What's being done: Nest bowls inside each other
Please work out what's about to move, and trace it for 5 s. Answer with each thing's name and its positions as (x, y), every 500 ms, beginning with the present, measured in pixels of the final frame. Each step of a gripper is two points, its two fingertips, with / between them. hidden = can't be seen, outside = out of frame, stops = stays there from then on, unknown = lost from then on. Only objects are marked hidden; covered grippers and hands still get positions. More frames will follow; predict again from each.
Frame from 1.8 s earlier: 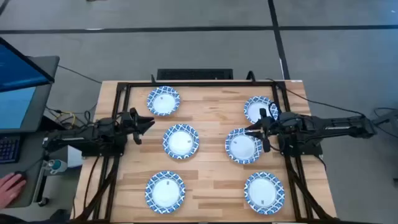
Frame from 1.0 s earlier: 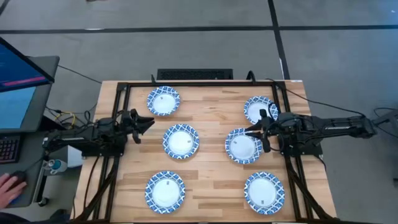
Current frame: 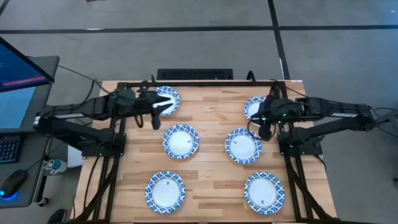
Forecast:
robot's left gripper: (173, 99)/(174, 104) (185, 97)/(187, 102) (184, 96)/(186, 100) (184, 94)/(185, 98) (184, 99)/(185, 104) (183, 95)/(184, 99) (193, 100)/(194, 104) stops
robot's right gripper: (249, 122)/(251, 117) (247, 127)/(248, 122) (253, 125)/(254, 121) (257, 118)/(261, 110) (247, 118)/(252, 110) (247, 120)/(251, 112) (249, 117)/(254, 110) (246, 117)/(251, 110) (245, 121)/(250, 114) (244, 118)/(248, 112) (245, 117)/(248, 114)

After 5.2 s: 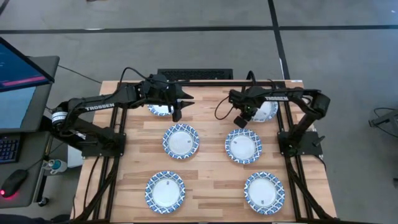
blue patterned paper bowl: (261, 106) (262, 108) (256, 109) (252, 114) (248, 132) (237, 144) (234, 149) stops
blue patterned paper bowl: (243, 146) (243, 146) (243, 146) (243, 146) (241, 149) (236, 152) stops
robot's left gripper: (194, 98)/(194, 102) (193, 95)/(194, 99) (193, 95)/(194, 99) (191, 95)/(192, 99) (191, 99)/(191, 103) (187, 125)/(186, 130) (183, 129)/(182, 134) (180, 127)/(179, 132) (180, 127)/(179, 131) (180, 129)/(178, 133) (179, 135)/(177, 140)
robot's right gripper: (246, 118)/(248, 116) (246, 116)/(247, 115) (243, 116)/(243, 116) (239, 122)/(239, 122) (238, 140)/(238, 140) (231, 150)/(231, 150) (222, 160)/(222, 160) (225, 162)/(226, 160) (223, 163)/(226, 157) (234, 161)/(237, 153) (235, 158)/(240, 151)

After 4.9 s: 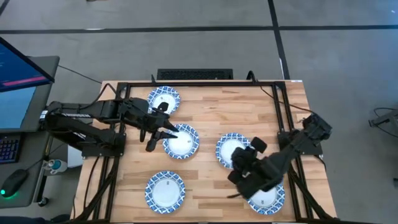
robot's left gripper: (179, 133)/(178, 137) (180, 139)/(179, 144) (182, 138)/(182, 142) (190, 149)/(189, 153) (193, 146)/(192, 151) (192, 148)/(192, 152) (194, 147)/(194, 151) (191, 149)/(192, 153) (188, 151)/(189, 154) (188, 155)/(189, 158) (193, 156)/(195, 160)
robot's right gripper: (235, 158)/(239, 151) (239, 163)/(244, 157) (236, 159)/(242, 153) (233, 167)/(238, 160) (237, 181)/(241, 174) (221, 175)/(224, 167) (218, 169)/(222, 163) (217, 165)/(221, 159) (216, 162)/(219, 156) stops

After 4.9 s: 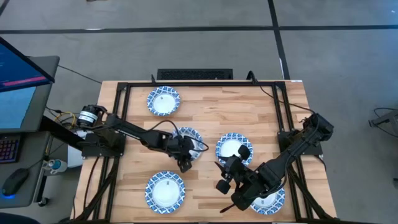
blue patterned paper bowl: (185, 144) (188, 148) (188, 148) (188, 148) (188, 148) (188, 148) (187, 147) (186, 146) (188, 152) stops
robot's left gripper: (192, 156)/(193, 160) (191, 157)/(193, 161) (193, 160)/(194, 164) (193, 161)/(194, 164) (192, 164)/(193, 168) (191, 163)/(192, 167) (191, 162)/(192, 165) (191, 161)/(191, 162) (193, 166)/(193, 166) (193, 145)/(194, 148) (187, 132)/(188, 136)

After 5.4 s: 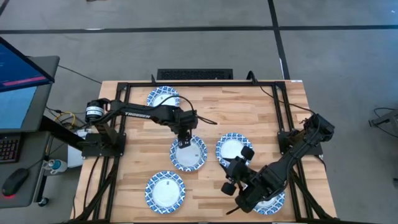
blue patterned paper bowl: (188, 153) (188, 153) (188, 153) (189, 152) (192, 152) (203, 152) (219, 148) (236, 150) (238, 146) (235, 144) (234, 145)
robot's left gripper: (187, 132)/(187, 136) (186, 133)/(186, 138) (185, 133)/(185, 137) (187, 135)/(187, 139) (188, 140)/(188, 140) (204, 138)/(204, 138) (214, 134)/(214, 134) (232, 137)/(232, 137) (231, 135)/(231, 135) (229, 132)/(229, 132) (229, 133)/(229, 133)
robot's right gripper: (220, 164)/(223, 158) (220, 164)/(223, 158) (219, 161)/(222, 155) (218, 160)/(222, 155) (219, 160)/(223, 154) (232, 155)/(235, 150) (246, 161)/(249, 158) (258, 169)/(260, 165) (261, 152)/(262, 148) (260, 146)/(262, 143) (260, 145)/(262, 141)

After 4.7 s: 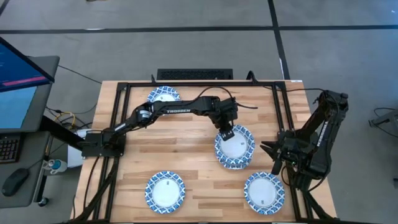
robot's left gripper: (229, 133)/(229, 133) (228, 134)/(228, 134) (228, 141)/(228, 141) (229, 136)/(229, 138) (228, 137)/(230, 140) (231, 128)/(233, 131) (229, 128)/(230, 132) (220, 99)/(221, 104) (216, 95)/(217, 100) (206, 86)/(208, 91) (201, 72)/(204, 77)
robot's right gripper: (260, 146)/(262, 142) (259, 143)/(261, 140) (259, 143)/(261, 139) (259, 144)/(260, 140) (259, 144)/(260, 140) (259, 144)/(260, 140) (258, 144)/(260, 141) (260, 135)/(262, 130) (269, 107)/(272, 104) (268, 115)/(270, 111) (272, 105)/(274, 102)

